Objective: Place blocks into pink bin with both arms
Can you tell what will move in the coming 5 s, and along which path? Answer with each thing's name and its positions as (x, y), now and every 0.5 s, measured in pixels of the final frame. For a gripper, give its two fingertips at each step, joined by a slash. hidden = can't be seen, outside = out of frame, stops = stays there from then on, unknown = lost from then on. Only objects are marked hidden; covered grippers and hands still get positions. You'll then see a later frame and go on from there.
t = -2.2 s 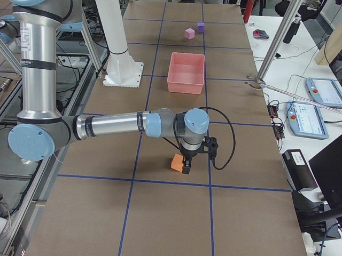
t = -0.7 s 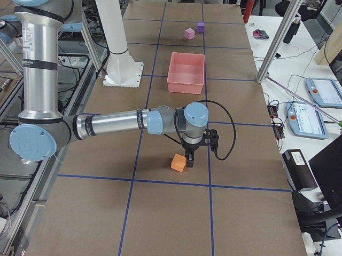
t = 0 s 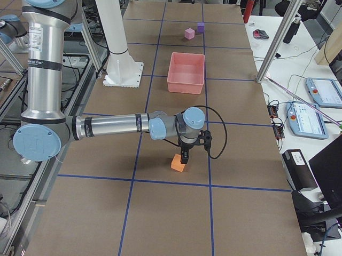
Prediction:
orange block: (178, 163) (178, 163) (179, 163) (179, 163) (182, 154) (189, 132) (196, 111) (198, 93) (195, 83) (190, 77) (187, 80)
robot's left gripper: (189, 2)/(189, 6) (189, 7)/(188, 11) (188, 8)/(187, 12) (189, 8)/(188, 12) (191, 10)/(191, 13) (195, 17)/(195, 21) (195, 25)/(196, 30) (194, 26)/(195, 31) (195, 26)/(195, 31) stops
robot's right gripper: (183, 145)/(183, 161) (185, 151)/(182, 166) (185, 153)/(181, 167) (184, 154)/(181, 168) (185, 154)/(182, 163) (196, 137)/(193, 145) (203, 107)/(200, 115) (203, 88)/(199, 95) (199, 78)/(194, 84) (193, 72)/(189, 78) (187, 69)/(183, 75)

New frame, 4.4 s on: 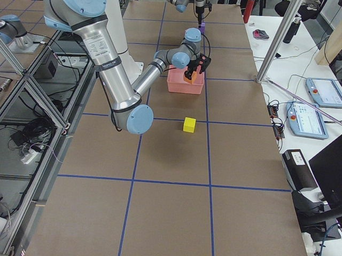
orange block: (190, 77) (187, 79) (185, 82) (185, 83) (185, 83) (185, 83) (185, 83) (185, 83) (185, 83) (185, 83) hidden
purple block: (201, 28) (201, 28) (201, 28) (201, 28) (198, 32) (193, 37) (188, 43) (185, 50) (184, 56) (182, 62) (181, 64)
robot's left gripper: (196, 24)/(196, 29) (196, 23)/(196, 28) (196, 24)/(196, 29) (197, 27)/(197, 31) (198, 28)/(198, 31) (199, 26)/(201, 29) (187, 39)/(189, 42) (178, 52)/(180, 56) (178, 58)/(179, 63) (178, 61)/(179, 66) (178, 59)/(180, 66)
robot's right gripper: (194, 73)/(190, 79) (188, 69)/(183, 75) (186, 69)/(180, 76) (190, 67)/(183, 77) (200, 83)/(194, 93) (198, 102)/(193, 114) (194, 114)/(190, 126) (194, 119)/(190, 130) (190, 117)/(187, 129) (187, 117)/(184, 128) (187, 119)/(184, 129)

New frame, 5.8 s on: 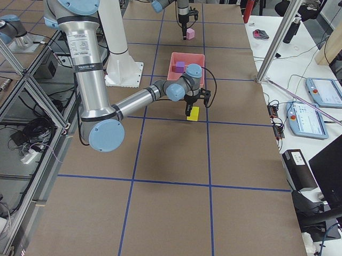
yellow block: (193, 114) (191, 86) (187, 68) (180, 69) (175, 70) (176, 73) (176, 76) stops
robot's left gripper: (182, 35)/(182, 41) (186, 22)/(184, 28) (188, 21)/(184, 27) (187, 24)/(184, 29) (189, 26)/(184, 31) (190, 29)/(186, 34) stops
robot's right gripper: (190, 109)/(188, 115) (194, 76)/(191, 82) (183, 62)/(180, 68) (175, 64)/(172, 69) (172, 66)/(170, 71) (173, 62)/(169, 71) (175, 64)/(171, 72) (178, 65)/(173, 74) (183, 73)/(179, 82) (185, 81)/(183, 90) (185, 81)/(183, 91)

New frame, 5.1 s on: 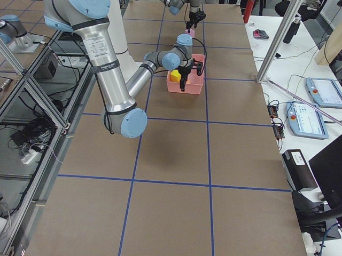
pink block: (190, 34) (190, 34) (190, 34) (190, 36) (189, 40) (189, 45) (189, 47) hidden hidden hidden hidden
robot's left gripper: (192, 30)/(186, 34) (190, 31)/(185, 35) (189, 32)/(183, 36) (189, 34)/(184, 37) (191, 36)/(188, 39) (190, 44)/(188, 47) (190, 54)/(188, 58) (194, 65)/(193, 69) (192, 68)/(191, 72) (192, 69)/(191, 73) (194, 65)/(193, 71)
robot's right gripper: (185, 81)/(183, 91) (185, 81)/(183, 91) (185, 81)/(183, 91) (186, 83)/(183, 93) (187, 90)/(184, 99) (188, 100)/(187, 111) (188, 105)/(187, 115) stops

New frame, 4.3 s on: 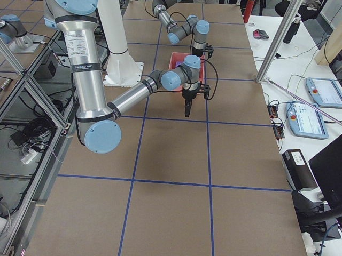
robot's left gripper: (192, 68)/(191, 73) (193, 69)/(191, 74) (195, 54)/(193, 60) (195, 25)/(192, 29) (197, 6)/(194, 10) outside/(191, 2) outside/(189, 2) stops
robot's right gripper: (188, 106)/(187, 117) (188, 106)/(187, 116) (189, 108)/(188, 119) (193, 116)/(192, 130) (193, 131)/(192, 147) (193, 134)/(193, 151) (193, 137)/(193, 154) (193, 144)/(192, 161) (194, 149)/(192, 166) (193, 151)/(191, 168) (193, 153)/(190, 170)

